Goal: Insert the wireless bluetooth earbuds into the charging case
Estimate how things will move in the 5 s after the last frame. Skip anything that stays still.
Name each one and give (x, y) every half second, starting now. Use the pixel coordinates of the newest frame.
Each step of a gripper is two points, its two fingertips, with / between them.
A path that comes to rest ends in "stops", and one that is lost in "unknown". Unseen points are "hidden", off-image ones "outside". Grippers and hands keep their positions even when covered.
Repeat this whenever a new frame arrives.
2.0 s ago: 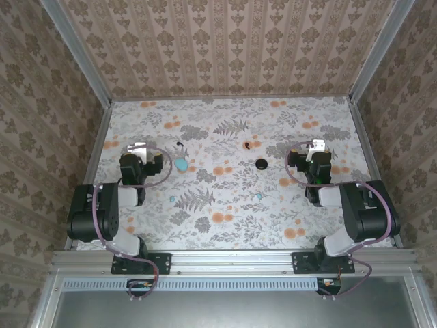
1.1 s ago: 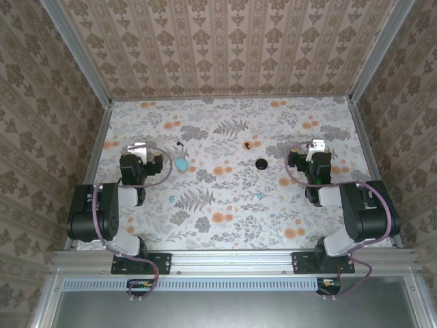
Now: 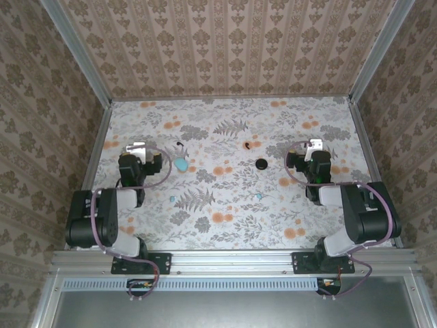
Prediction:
black round charging case: (262, 164) (262, 164) (262, 164) (262, 164) (262, 164) (260, 167) hidden (257, 142) (256, 143) (255, 143) (253, 138)
robot's left gripper: (132, 154)/(155, 154) (133, 147)/(156, 145) (185, 161)/(204, 165) (201, 172)/(219, 178) (202, 173)/(220, 180) (203, 170)/(221, 176) (217, 163)/(231, 177) (234, 146)/(246, 160) (251, 141)/(259, 152) (253, 142)/(258, 149) (255, 143)/(258, 147)
robot's right gripper: (292, 151)/(315, 151) (277, 136)/(301, 135) (256, 162)/(277, 156) (252, 164)/(270, 158) (253, 167)/(269, 161) (255, 168)/(266, 165) (249, 143)/(259, 145) (254, 134)/(261, 139) (251, 138)/(258, 144) stops

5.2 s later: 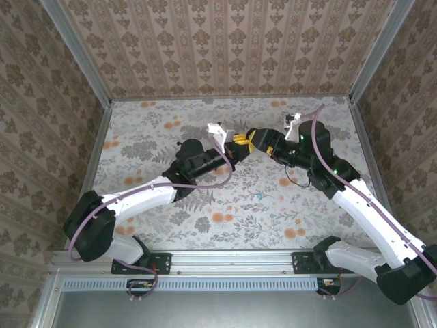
black round charging case: (252, 135) (223, 128) (227, 126) (230, 126) (231, 128) (231, 137) (235, 152) (231, 159) (230, 161) (230, 158) (224, 156)
robot's left gripper: (251, 139)/(253, 141) (222, 132)/(224, 134) (228, 131)/(229, 132) (229, 131)/(229, 132) (230, 131)/(230, 133) (214, 133)/(216, 140) (209, 152)/(213, 167) (228, 159)/(230, 170) (230, 159)/(231, 169) (231, 160)/(232, 167) (228, 162)/(229, 165)
robot's right gripper: (251, 136)/(261, 144) (255, 128)/(264, 129) (240, 130)/(243, 130) (236, 127)/(239, 127) (236, 125)/(236, 125) (236, 133)/(237, 131) (238, 150)/(239, 147) (232, 159)/(233, 156) (231, 159)/(232, 157) (232, 156)/(234, 153) (230, 154)/(232, 151)

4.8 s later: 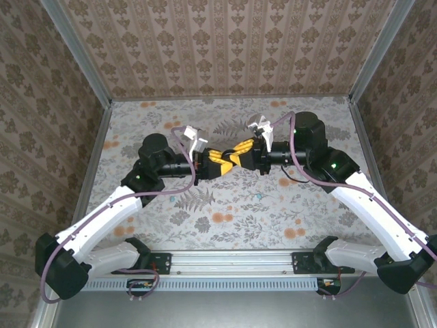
black round charging case: (230, 158) (213, 153) (195, 148) (175, 142) (159, 139) (155, 139) (153, 139) (153, 141) (153, 142) (161, 143) (175, 147)
robot's left gripper: (231, 162)/(231, 165) (225, 165)/(226, 168) (216, 163)/(217, 166) (175, 147)/(178, 148) (160, 144)/(162, 144) (157, 144)/(160, 145) (156, 144)/(159, 144) (155, 146)/(157, 146) (155, 147)/(157, 147) (162, 148)/(165, 148) (177, 152)/(179, 153)
robot's right gripper: (232, 155)/(233, 152) (225, 155)/(229, 150) (224, 149)/(231, 143) (211, 137)/(222, 135) (181, 132)/(190, 131) (174, 141)/(182, 141) (171, 144)/(177, 144) (170, 151)/(175, 150) (178, 152)/(182, 151) (206, 150)/(210, 150) (213, 152)/(220, 152)

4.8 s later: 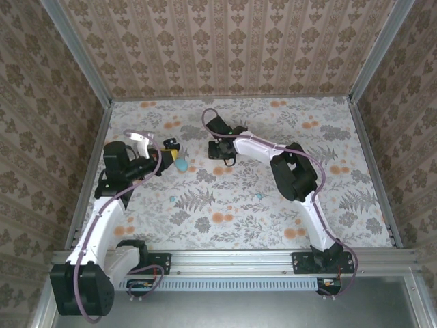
black round charging case: (171, 146) (181, 149) (181, 149) (181, 150) (180, 150) (180, 150) (181, 153) (191, 156) (209, 158) (221, 156) (225, 154)
black earbud: hidden (218, 157) (218, 157) hidden hidden hidden hidden hidden (232, 136) (230, 141) hidden
robot's left gripper: (173, 151)/(175, 151) (182, 154)/(184, 155) (182, 154)/(184, 155) (181, 155)/(183, 157) (181, 155)/(183, 157) (181, 155)/(183, 157) (181, 158)/(184, 159) (191, 162)/(192, 164) (212, 164)/(214, 166) (223, 158)/(225, 160) (228, 160)/(229, 162)
robot's right gripper: (214, 155)/(220, 155) (211, 146)/(218, 142) (212, 160)/(218, 155) (214, 161)/(220, 155) (215, 161)/(220, 156) (215, 161)/(220, 156) (216, 158)/(219, 156) (224, 155)/(226, 154) (233, 136)/(235, 136) (232, 142)/(233, 142) (228, 147)/(230, 146)

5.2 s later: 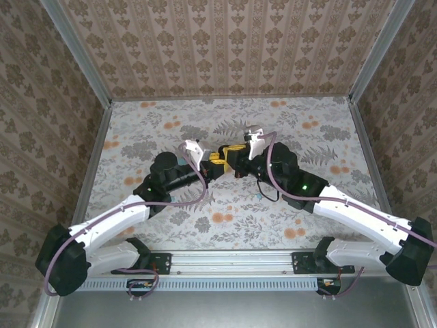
robot's right gripper: (226, 149)/(228, 149) (226, 150)/(227, 150) (226, 153)/(227, 153) (225, 155)/(227, 154) (225, 155)/(226, 155) (224, 156)/(226, 155) (224, 156)/(228, 154) (221, 158)/(229, 154) (220, 153)/(232, 149) (227, 147)/(235, 145) (226, 158)/(234, 155)

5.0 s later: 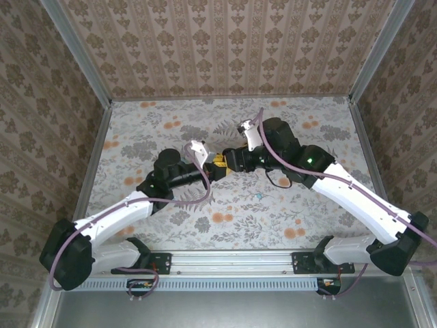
robot's right gripper: (226, 158)/(234, 154) (226, 160)/(235, 156) (229, 158)/(233, 156) (233, 152)/(235, 151) (238, 148)/(240, 147) (233, 151)/(236, 151) (230, 154)/(233, 153) (227, 156)/(238, 154) (238, 147)/(250, 146) (248, 152)/(260, 152) (247, 149)/(258, 149)

